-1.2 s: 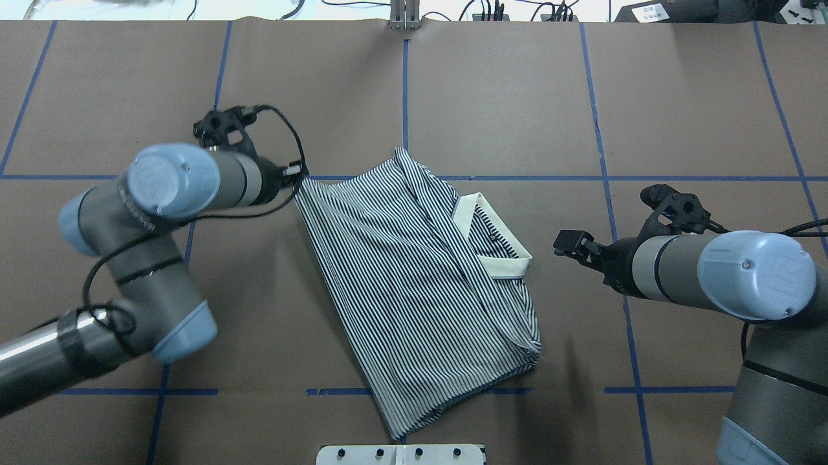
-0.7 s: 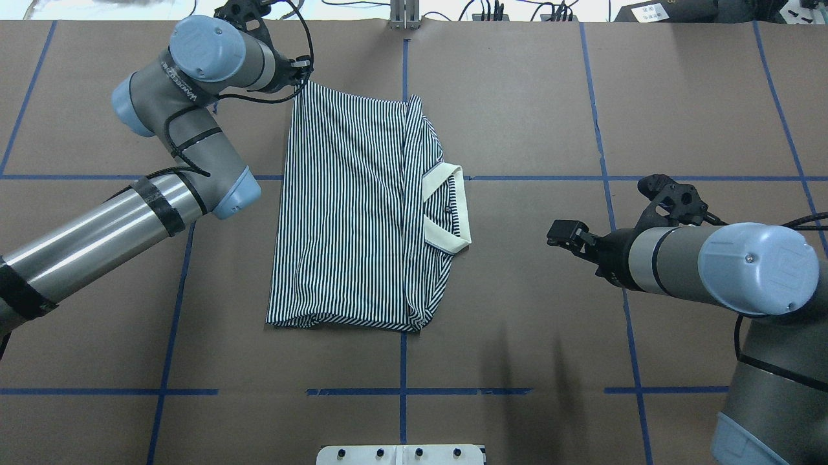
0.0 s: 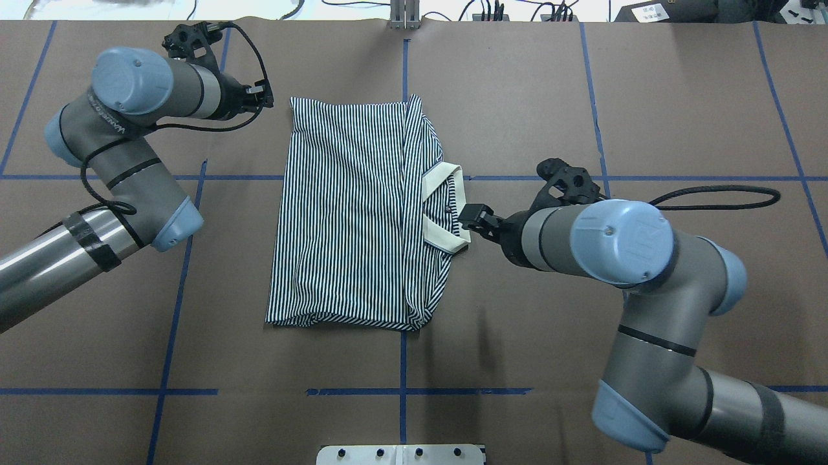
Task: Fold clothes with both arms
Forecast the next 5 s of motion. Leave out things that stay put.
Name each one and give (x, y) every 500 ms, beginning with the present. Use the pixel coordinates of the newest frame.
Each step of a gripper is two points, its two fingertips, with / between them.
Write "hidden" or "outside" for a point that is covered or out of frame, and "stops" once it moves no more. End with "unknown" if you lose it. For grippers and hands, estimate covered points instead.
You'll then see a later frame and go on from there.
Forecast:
striped shirt with white collar: (364, 216) (364, 216) (364, 216) (364, 216) (364, 216) (364, 216) (375, 228) stops
robot's left gripper: (257, 108)/(272, 103) (253, 114)/(268, 109) (254, 114)/(269, 109) (255, 112)/(270, 107) (255, 112)/(270, 107) (257, 111)/(272, 106) (288, 187)/(302, 179) (298, 298)/(317, 285) (297, 335)/(319, 320) (292, 349)/(316, 334) (294, 358)/(313, 347)
robot's right gripper: (467, 225)/(510, 252) (413, 263)/(451, 292) (408, 285)/(435, 308) (411, 292)/(438, 315) (420, 301)/(428, 308) (422, 302)/(423, 303) (445, 305)/(446, 306) stops

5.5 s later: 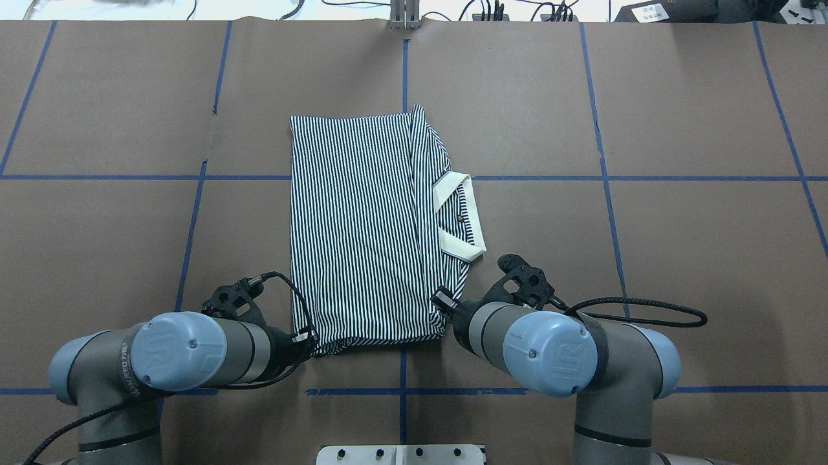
striped shirt with white collar: (379, 231) (401, 272) (403, 246) (406, 232) (404, 220) stops
robot's left gripper: (308, 354)/(308, 354) (316, 362)/(316, 362) (316, 261)/(317, 261) (316, 183)/(317, 183) (322, 156)/(323, 156) (278, 112)/(308, 100) (209, 119)/(251, 115) (51, 83)/(95, 92) outside outside outside
robot's right gripper: (446, 312)/(448, 313) (463, 348)/(465, 349) (465, 281)/(466, 282) (461, 193)/(462, 195) (446, 143)/(455, 151) (459, 92)/(489, 115) (540, 82)/(579, 103) (702, 39)/(747, 55) outside outside outside

